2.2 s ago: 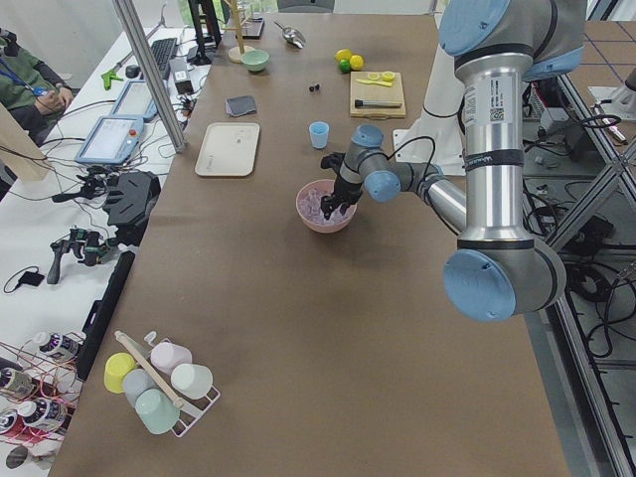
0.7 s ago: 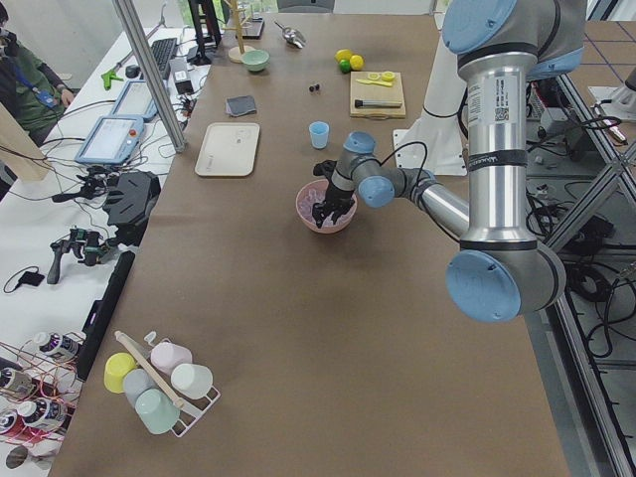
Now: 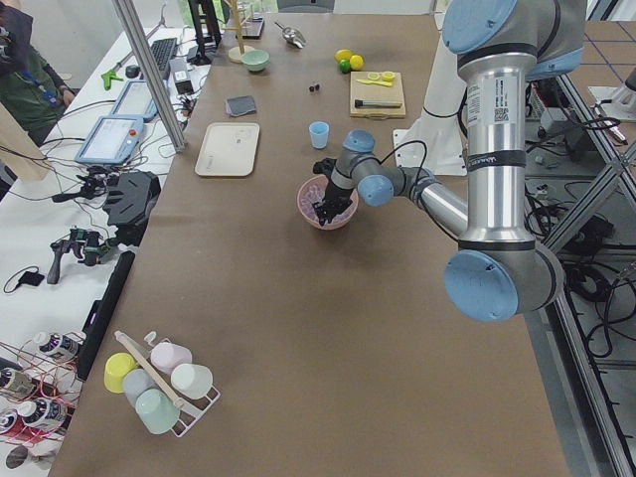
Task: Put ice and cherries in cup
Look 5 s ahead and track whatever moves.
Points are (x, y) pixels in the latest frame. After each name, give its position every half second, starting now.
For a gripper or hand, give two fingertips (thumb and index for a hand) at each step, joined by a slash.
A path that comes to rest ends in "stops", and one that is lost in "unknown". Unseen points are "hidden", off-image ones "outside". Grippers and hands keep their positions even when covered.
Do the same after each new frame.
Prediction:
clear ice cube: (325, 222) (323, 217) (318, 203) (310, 172) (309, 151) (313, 136) (316, 120) (319, 123) hidden hidden hidden
robot's left gripper: (321, 224)/(328, 223) (322, 221)/(327, 220) (317, 210)/(322, 208) (309, 177)/(313, 173) (316, 140)/(318, 135) (318, 125)/(319, 120) (318, 120)/(320, 115) (319, 121)/(321, 115) (320, 132)/(328, 112) (319, 145)/(326, 126) (305, 164)/(315, 149)
robot's right gripper: (315, 3)/outside (315, 3)/outside (315, 3)/outside (314, 3)/outside (314, 3)/outside (314, 3)/outside (313, 5)/outside (313, 5)/outside (313, 5)/outside (309, 6)/outside (301, 18)/(301, 12)

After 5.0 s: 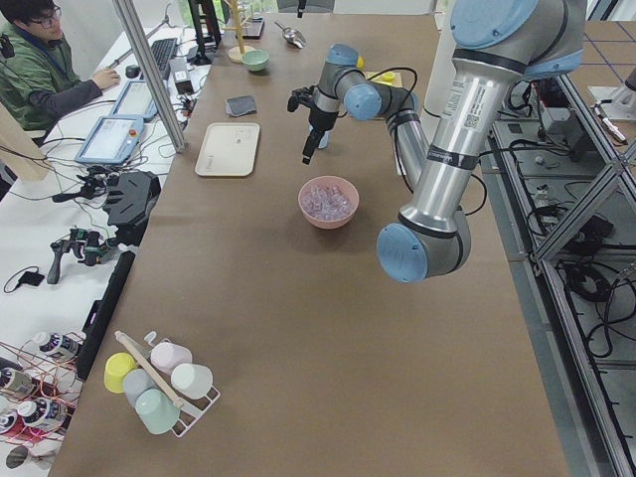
pair of dark cherries: (314, 87) (314, 87) (314, 87) (314, 87) (314, 87) (314, 87) (314, 87) (312, 89) (305, 92) (305, 100) (313, 113)
robot's left gripper: (306, 163)/(315, 148) (284, 225)/(300, 206) (277, 305)/(293, 276) (286, 329)/(302, 298) (287, 330)/(303, 299) (285, 335)/(301, 303) stops
robot's right gripper: (301, 18)/(301, 11) (296, 40)/(298, 32) (300, 64)/(302, 53) (312, 80)/(312, 68) (317, 89)/(315, 76) (314, 88)/(312, 77) (313, 87)/(311, 78) (312, 83)/(312, 83) (306, 85)/(306, 85) (299, 95)/(299, 95) (312, 111)/(312, 111)

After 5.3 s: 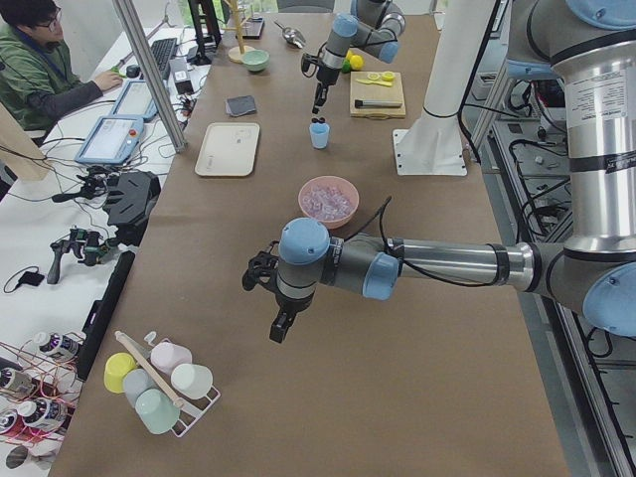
human hand (person's right) on the left: (116, 74)/(125, 78) (116, 74)/(125, 77) (73, 49)/(81, 47) (25, 21)/(32, 15) outside outside outside outside outside outside outside
robot's left gripper: (281, 336)/(298, 305) (281, 336)/(298, 305) (280, 335)/(297, 304) (286, 340)/(299, 307) (300, 343)/(310, 308) stops
robot's right gripper: (315, 114)/(315, 114) (316, 114)/(315, 113) (323, 121)/(323, 111) (316, 110)/(316, 97) (301, 67)/(297, 55) (310, 28)/(303, 17) (335, 11)/(331, 2) (339, 7)/outside (338, 2)/outside stops

